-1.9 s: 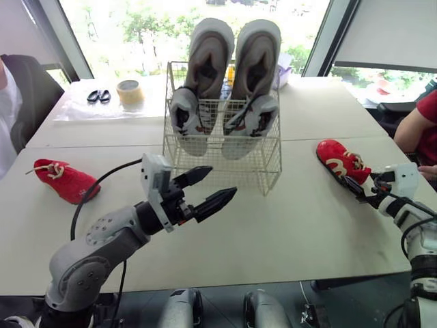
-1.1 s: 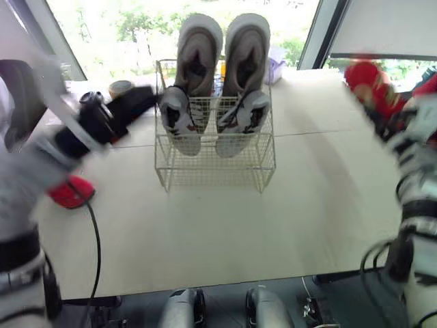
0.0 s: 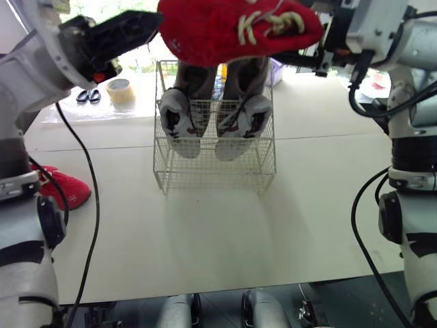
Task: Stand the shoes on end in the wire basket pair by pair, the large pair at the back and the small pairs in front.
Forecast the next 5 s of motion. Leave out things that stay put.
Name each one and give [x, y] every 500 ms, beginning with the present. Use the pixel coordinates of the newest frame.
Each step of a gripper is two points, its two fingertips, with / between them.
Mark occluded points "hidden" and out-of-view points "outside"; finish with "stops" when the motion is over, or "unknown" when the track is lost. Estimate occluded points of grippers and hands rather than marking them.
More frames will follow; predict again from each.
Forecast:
small red shoe: [238, 29] [232, 35] [219, 25] [176, 1] [210, 15] [206, 26] [232, 57] [259, 89] [258, 125] [256, 142] [256, 153]
left gripper: [156, 14]/[164, 17] [163, 34]/[172, 38] [157, 20]/[165, 22] [142, 0]/[150, 0] [173, 25]/[178, 25] [163, 42]/[167, 42] [171, 80]/[180, 84] [179, 118]/[193, 126] [176, 139]/[193, 147] [177, 133]/[193, 138] [171, 127]/[186, 130]
right gripper: [266, 55]/[280, 0] [257, 65]/[271, 5] [251, 64]/[266, 6] [293, 1]/[279, 34] [274, 0]/[263, 0] [281, 0]/[269, 0] [274, 29]/[267, 19] [267, 58]/[264, 39] [249, 103]/[249, 80] [245, 132]/[247, 102] [250, 124]/[256, 91]

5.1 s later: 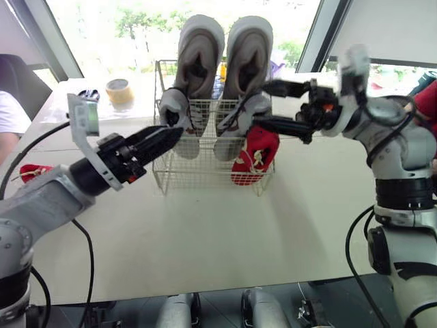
small red shoe: [55, 187] [55, 187] [54, 187] [46, 181] [45, 154] [119, 124] [193, 94] [191, 114] [190, 133] [188, 145] [184, 147]
left gripper: [170, 126]/[184, 128] outside outside [36, 164]/[41, 172] [41, 129]/[48, 138] [110, 100]/[119, 108] [179, 70]/[191, 78] [178, 90]/[190, 100] [178, 111]/[189, 122] [170, 134]/[183, 146] [152, 162]/[168, 174]
right gripper: [251, 120]/[259, 87] [250, 100]/[246, 42] [250, 190]/[230, 137] [250, 186]/[238, 138] [259, 171]/[252, 128] [264, 176]/[256, 138] [269, 182]/[261, 148] [267, 185]/[259, 150] [266, 188]/[257, 153] [269, 193]/[261, 158] [278, 200]/[274, 169]

